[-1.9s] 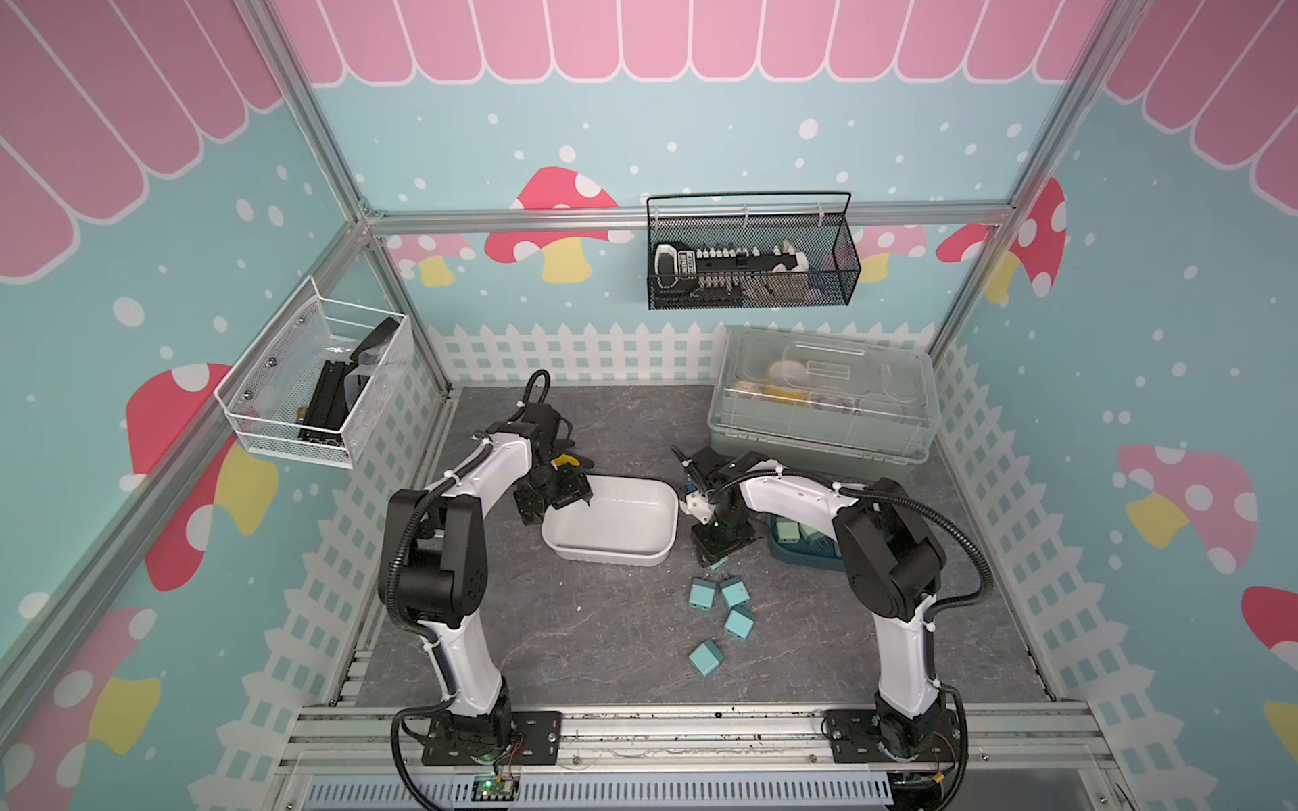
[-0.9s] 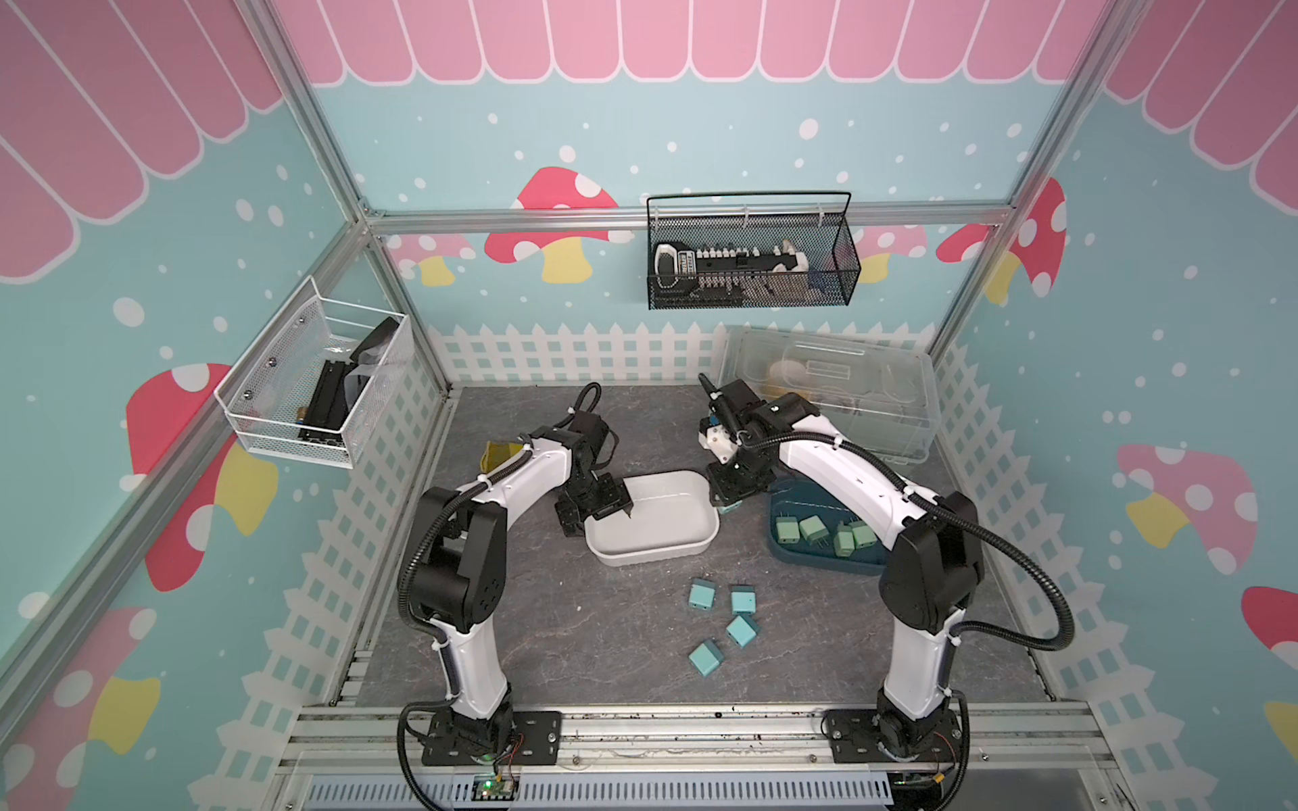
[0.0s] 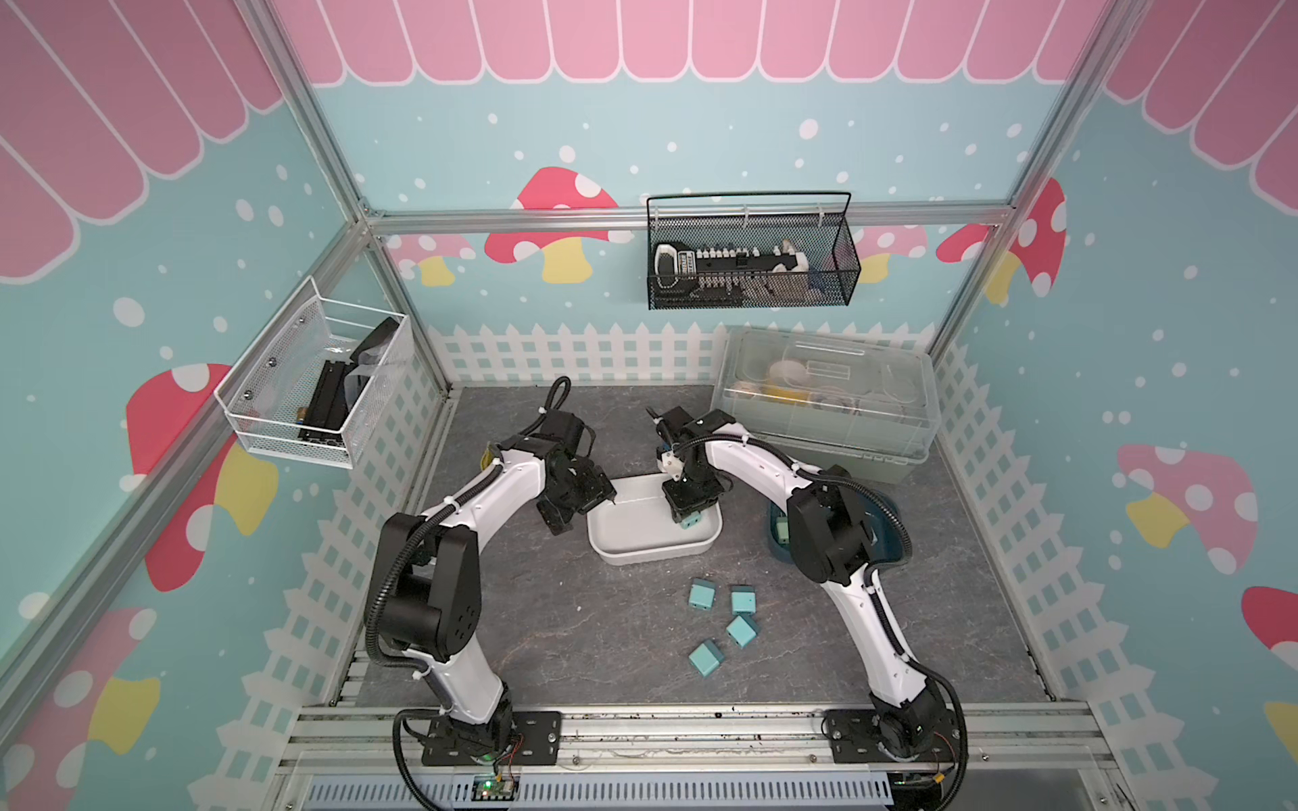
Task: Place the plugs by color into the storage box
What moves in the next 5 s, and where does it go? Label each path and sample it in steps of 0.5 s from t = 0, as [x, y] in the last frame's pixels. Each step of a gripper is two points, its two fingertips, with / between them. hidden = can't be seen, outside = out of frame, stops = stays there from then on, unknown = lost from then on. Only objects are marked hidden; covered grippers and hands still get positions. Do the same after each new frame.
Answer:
blue plug: [689, 517] [685, 513] [685, 511] [685, 511] [685, 511] [684, 511] [668, 509] [658, 509] [657, 509] [660, 509] [676, 502]
blue plug: [742, 600] [742, 600] [742, 600] [742, 600] [742, 600] [742, 600] [742, 600] [742, 600] [744, 602] [739, 591] [714, 542]
robot's left gripper: [575, 525]/[610, 500] [573, 529]/[608, 503] [580, 520]/[616, 495] [583, 525]/[619, 501] [582, 528]/[618, 505] [574, 527]/[611, 504] [543, 537]/[580, 517] [542, 528]/[580, 508] [560, 533]/[590, 521] [566, 536]/[592, 530] [598, 542]/[624, 541]
robot's right gripper: [678, 518]/[692, 512] [672, 506]/[701, 493] [728, 560]/[767, 553] [724, 585]/[761, 585] [727, 587]/[757, 588] [726, 588]/[756, 588] [715, 579]/[745, 577] [721, 586]/[751, 584] [730, 595]/[750, 594] [729, 590]/[747, 588] [708, 532]/[726, 529]

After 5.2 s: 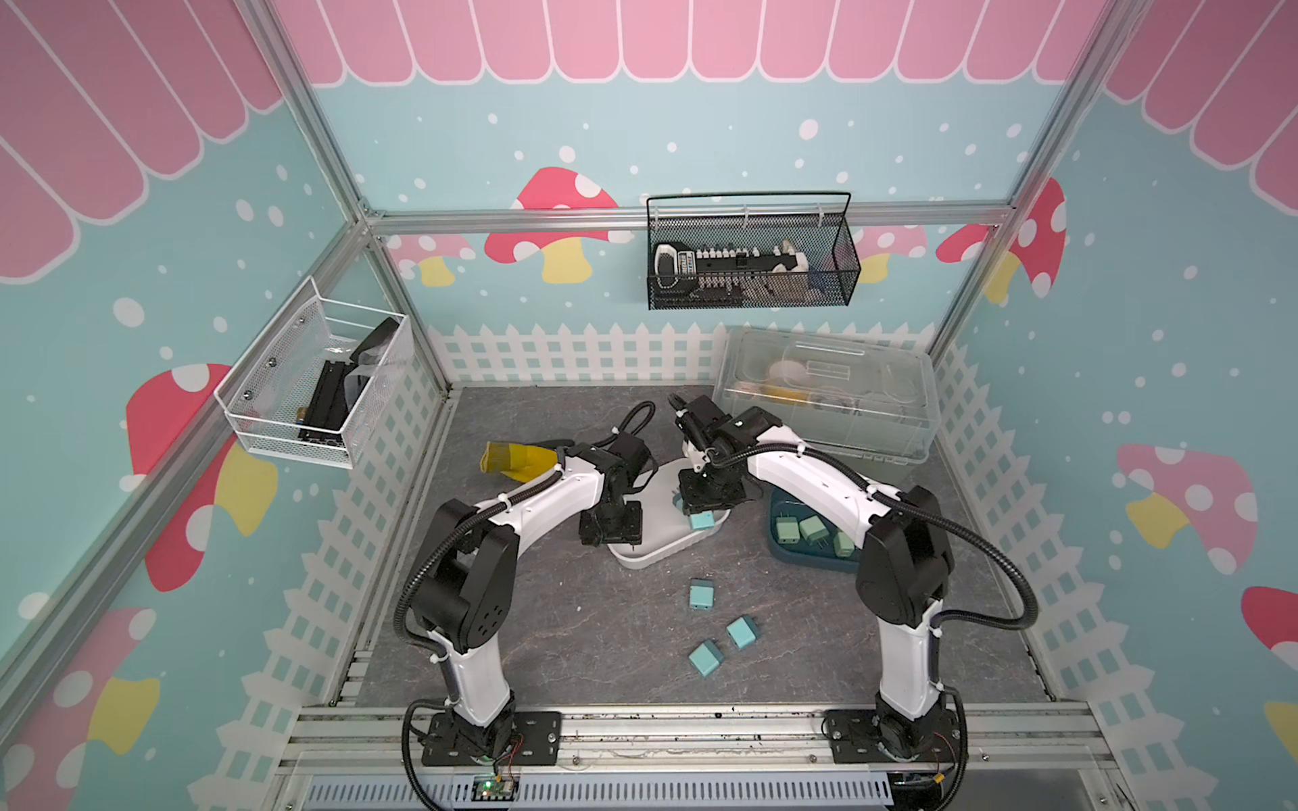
blue plug: [702, 519] [671, 515] [669, 517] [667, 517] [667, 517] [667, 517] [667, 517] [667, 517] [667, 517] [667, 517] [677, 524]
blue plug: [702, 594] [702, 594] [702, 594] [702, 594] [702, 594] [705, 596] [717, 589] [718, 548] [677, 508] [658, 498] [660, 502]
robot's left gripper: [602, 543]/[632, 542] [557, 524]/[590, 515] [554, 529]/[590, 517] [570, 523]/[605, 511] [581, 527]/[615, 516] [582, 527]/[616, 515] [587, 522]/[620, 510] [589, 514]/[622, 502] [551, 498]/[585, 483] stops
robot's right gripper: [687, 510]/[705, 508] [659, 507]/[674, 503] [651, 508]/[678, 501] [694, 553]/[727, 549] [677, 587]/[709, 583] [692, 592]/[719, 588] [705, 588]/[723, 585] [716, 552]/[733, 548] [660, 496]/[675, 493] [646, 490]/[661, 489] [647, 499]/[673, 498]

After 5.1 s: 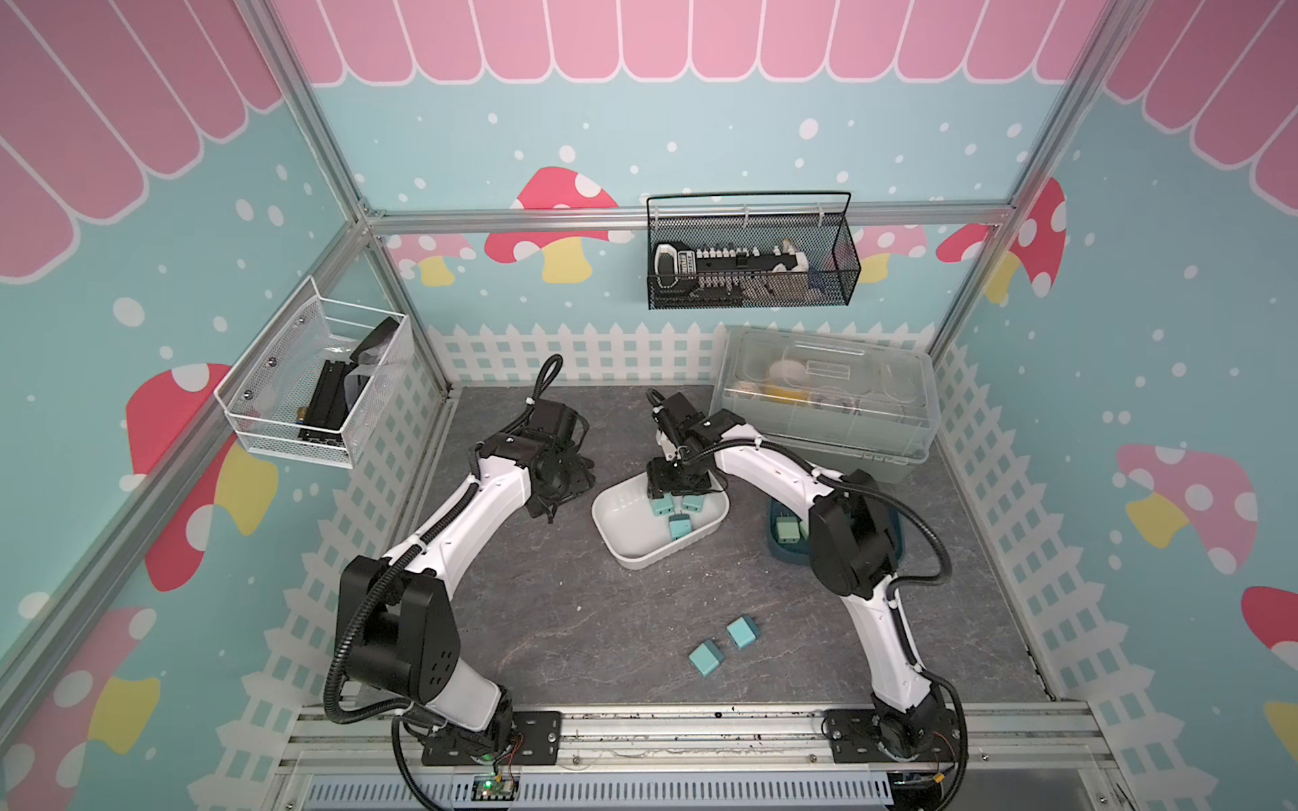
robot's left gripper: [549, 501]/[583, 485] [581, 490]/[612, 474] [602, 484]/[634, 471] [599, 483]/[632, 471] [597, 478]/[630, 466] [595, 480]/[629, 467] [589, 478]/[623, 465] [594, 487]/[627, 473] stops
robot's right gripper: [650, 492]/[678, 491] [725, 571]/[758, 560] [748, 633]/[779, 620] [752, 633]/[787, 623] [769, 635]/[804, 623] [751, 615]/[785, 601] [727, 595]/[761, 579] [736, 627]/[774, 610] [749, 644]/[787, 628] [746, 638]/[764, 630] [718, 556]/[735, 548]

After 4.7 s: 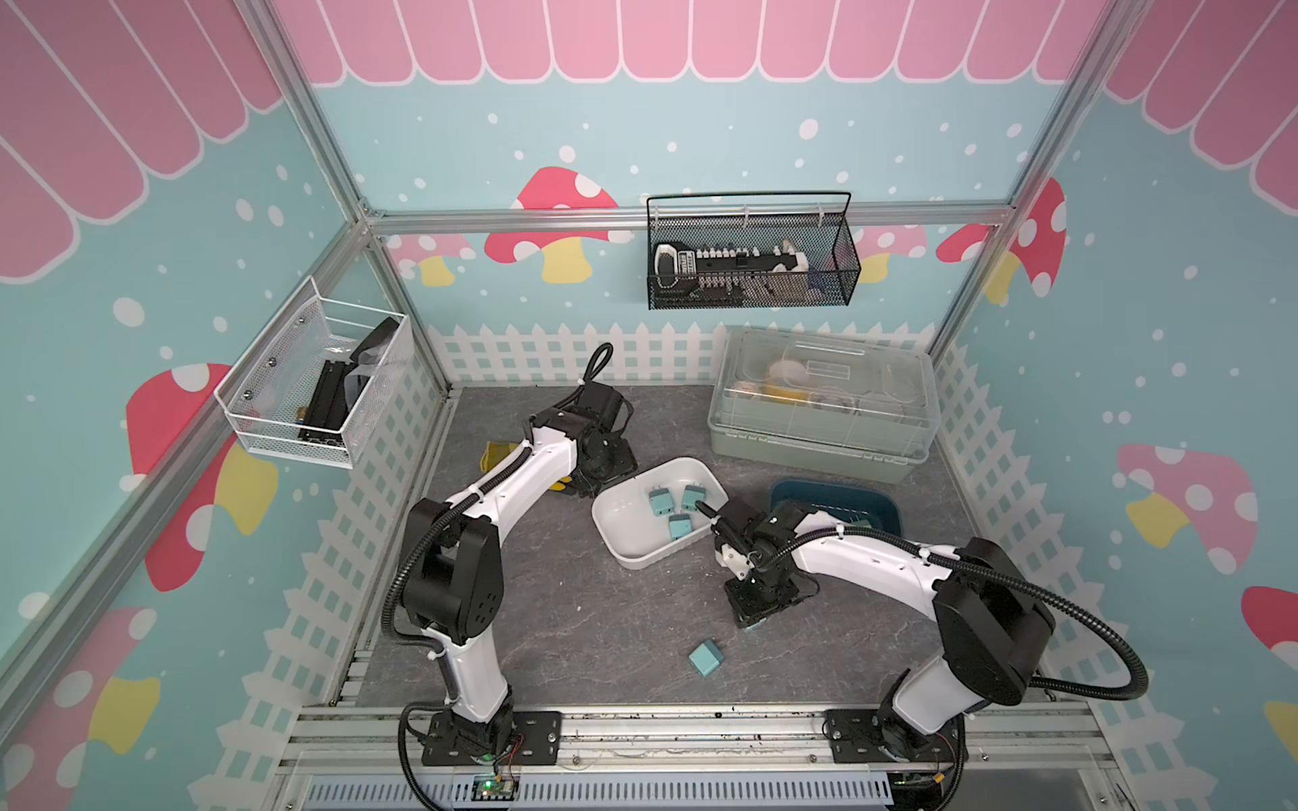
blue plug: [750, 614] hidden [657, 517] [652, 528] stops
robot's left gripper: [599, 485]/[631, 470] [591, 482]/[622, 466] [571, 482]/[601, 464] [570, 483]/[601, 465] [577, 480]/[608, 463] [584, 486]/[615, 469] stops
robot's right gripper: [740, 623]/[757, 615] [681, 512]/[697, 505] [648, 521]/[663, 513] [644, 529]/[666, 516] [687, 558]/[718, 539] [695, 655]/[727, 626] [704, 667]/[734, 637] [724, 669]/[754, 639] [737, 652]/[769, 628] [710, 650]/[738, 623] [712, 656]/[732, 636]

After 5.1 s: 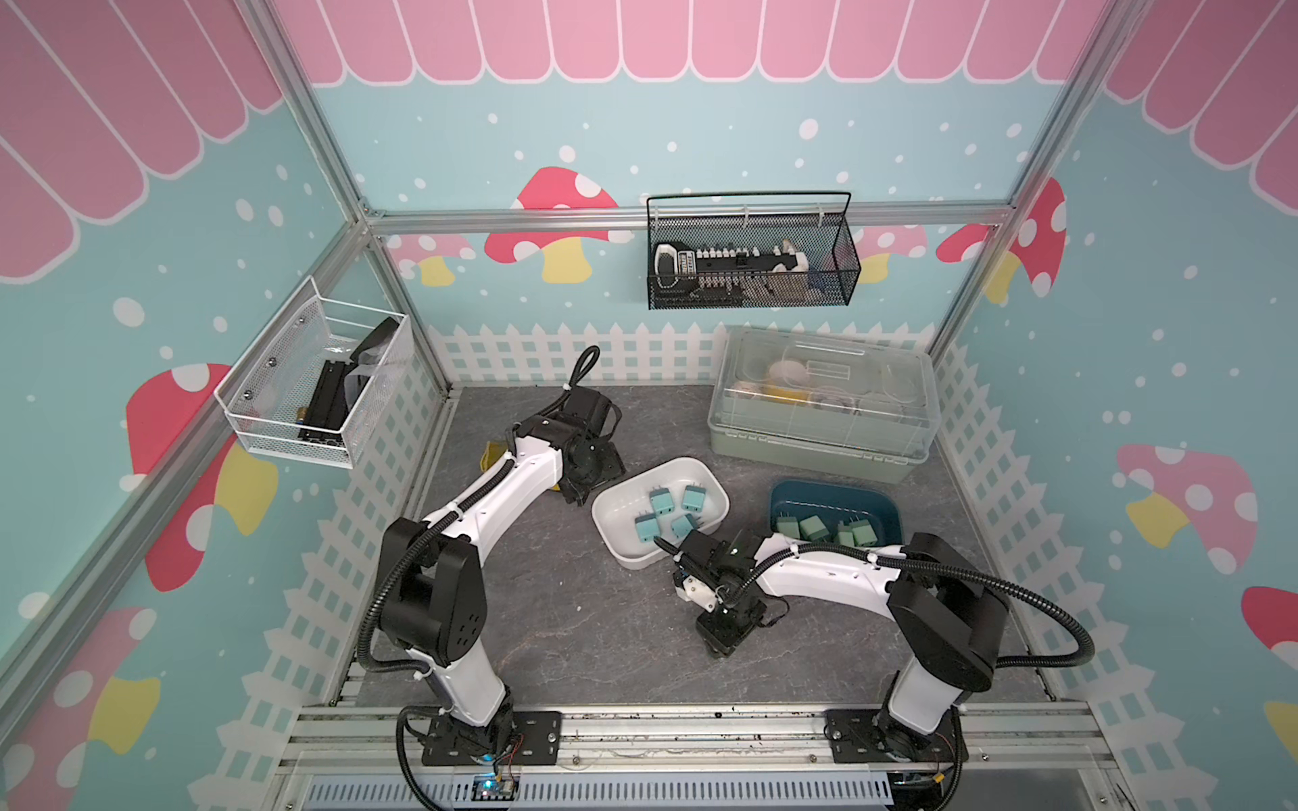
white storage box: [659, 513] [659, 513] [659, 513] [659, 513] [659, 513] [659, 513] [660, 513] [648, 513] [630, 516] stops
dark teal storage box: [834, 525] [834, 525] [834, 525] [834, 525] [834, 525] [834, 525] [831, 525] [793, 520] [765, 517] stops
blue plug: [694, 499] [694, 499] hidden [694, 499] [694, 499] [694, 499] [693, 497] [680, 495] [661, 495] stops
blue plug: [681, 525] [681, 525] [681, 525] [681, 525] [681, 525] [681, 525] [681, 525] [671, 522] [658, 521] stops
blue plug: [661, 501] [661, 501] hidden [661, 501] hidden [661, 501] [660, 501] [649, 501] [631, 502] stops
blue plug: hidden hidden hidden [635, 512] [627, 519] [622, 525] [620, 527] [614, 531] [600, 538] stops
green plug: [787, 529] [787, 529] [787, 529] [787, 529] hidden [787, 529] [785, 529] [755, 531] [729, 531] stops
green plug: [813, 529] [813, 529] [813, 529] hidden hidden [813, 529] [811, 529] [782, 527] [757, 526] stops
green plug: [844, 541] [844, 541] hidden hidden hidden [844, 541] [841, 541] [806, 535] [780, 532] stops
green plug: [862, 533] [862, 533] hidden hidden [862, 533] [862, 533] [860, 533] [823, 525] [796, 521] stops
robot's left gripper: [585, 489]/[617, 473] [584, 489]/[616, 473] [567, 485]/[598, 467] [546, 496]/[577, 475] [547, 497]/[577, 476] [564, 490]/[595, 471] [588, 527]/[620, 512] [581, 566]/[612, 554] [566, 582]/[605, 564] [482, 525]/[531, 498] [477, 508]/[525, 494]
robot's right gripper: [714, 654]/[730, 637] [719, 643]/[733, 629] [669, 523]/[685, 512] [627, 513]/[643, 505] [619, 517]/[636, 508] [650, 497]/[681, 485] [751, 504]/[785, 503] [718, 519]/[734, 519] [681, 521]/[714, 517] [814, 478]/[865, 479] [851, 500]/[902, 503]

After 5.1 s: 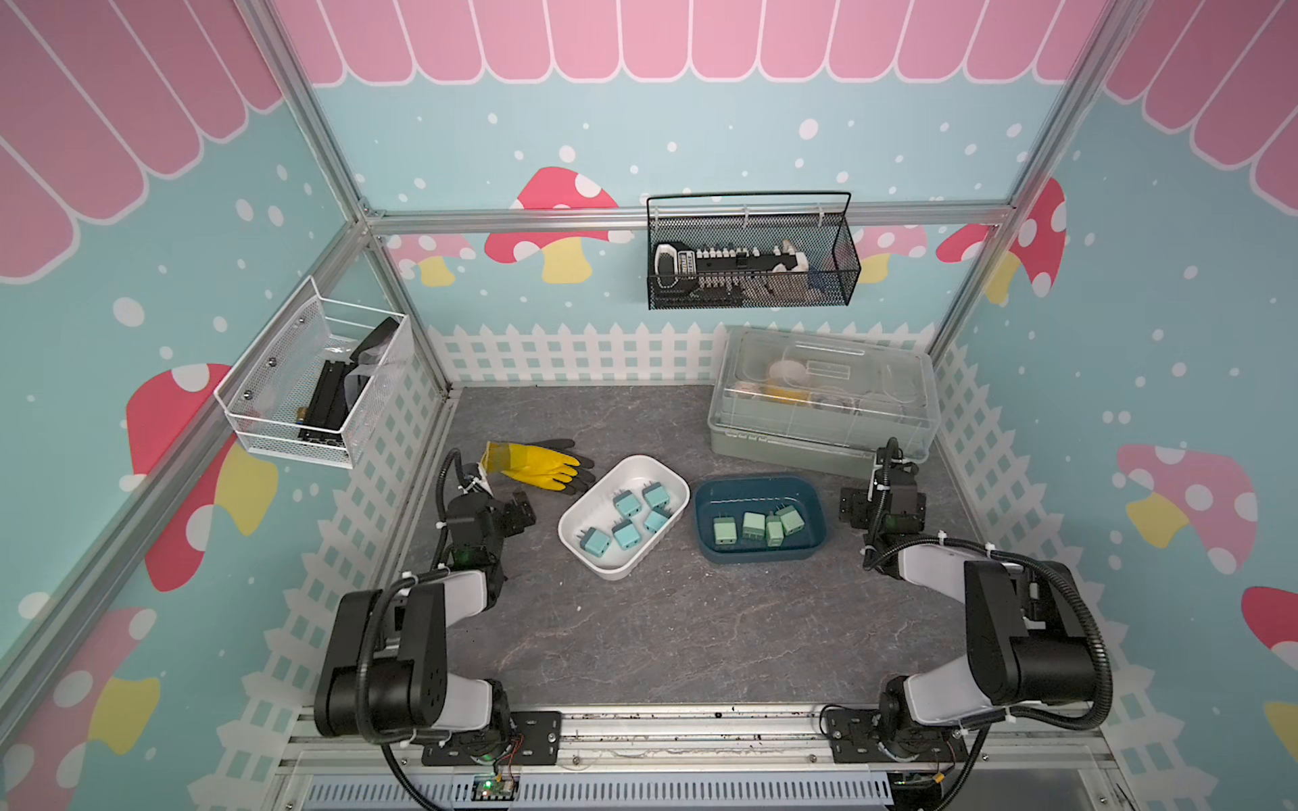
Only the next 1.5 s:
robot's left gripper: [478, 502]/[525, 489] [504, 479]/[549, 476] stops

